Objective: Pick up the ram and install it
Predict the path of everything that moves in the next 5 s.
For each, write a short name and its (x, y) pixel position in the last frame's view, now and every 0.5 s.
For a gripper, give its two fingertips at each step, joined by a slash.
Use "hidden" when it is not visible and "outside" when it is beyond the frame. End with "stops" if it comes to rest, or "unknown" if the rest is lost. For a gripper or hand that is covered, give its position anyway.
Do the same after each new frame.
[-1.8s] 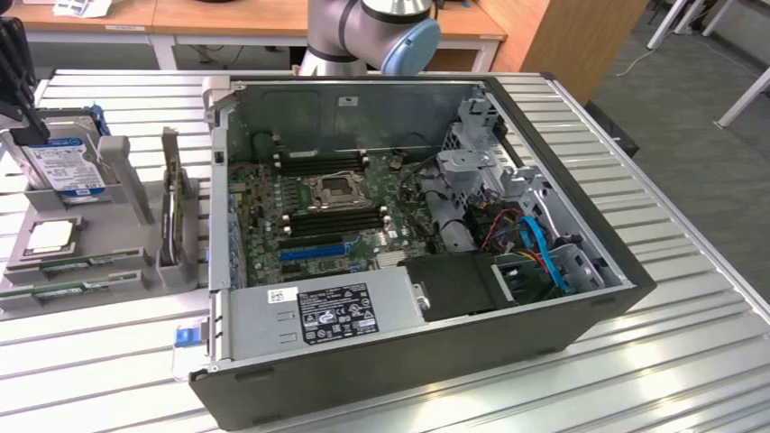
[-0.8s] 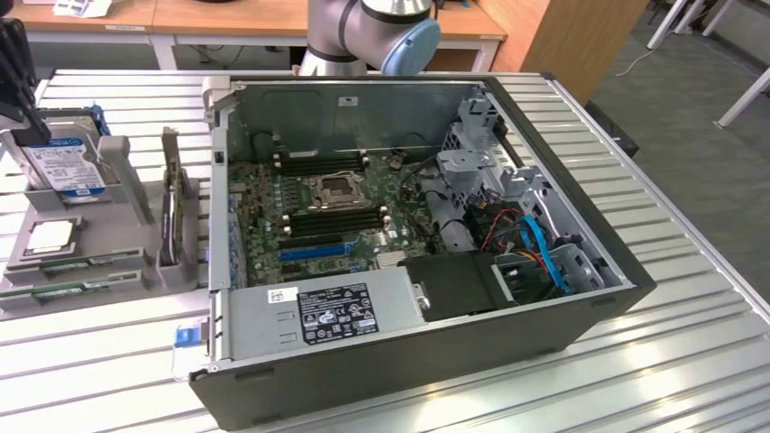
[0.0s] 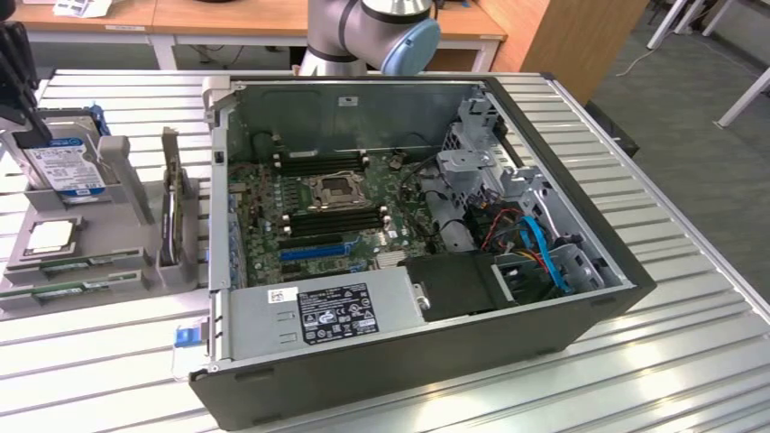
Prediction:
black robot gripper: (32, 147)/(42, 125) (33, 148)/(43, 127) (34, 149)/(43, 127) (34, 150)/(43, 128) (34, 152)/(43, 130) (33, 154)/(43, 132) (32, 155)/(42, 134) (30, 158)/(40, 136) stops

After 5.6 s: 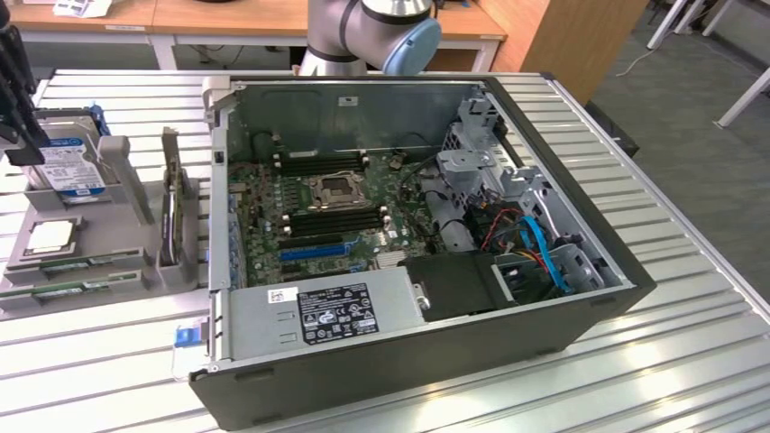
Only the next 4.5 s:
black robot gripper: (28, 165)/(37, 143) (30, 168)/(40, 147) (34, 173)/(43, 152) (37, 179)/(47, 158) (42, 185)/(51, 163) (45, 191)/(54, 168) (49, 196)/(58, 174) (53, 201)/(62, 180) (57, 207)/(65, 185) (61, 213)/(69, 191)

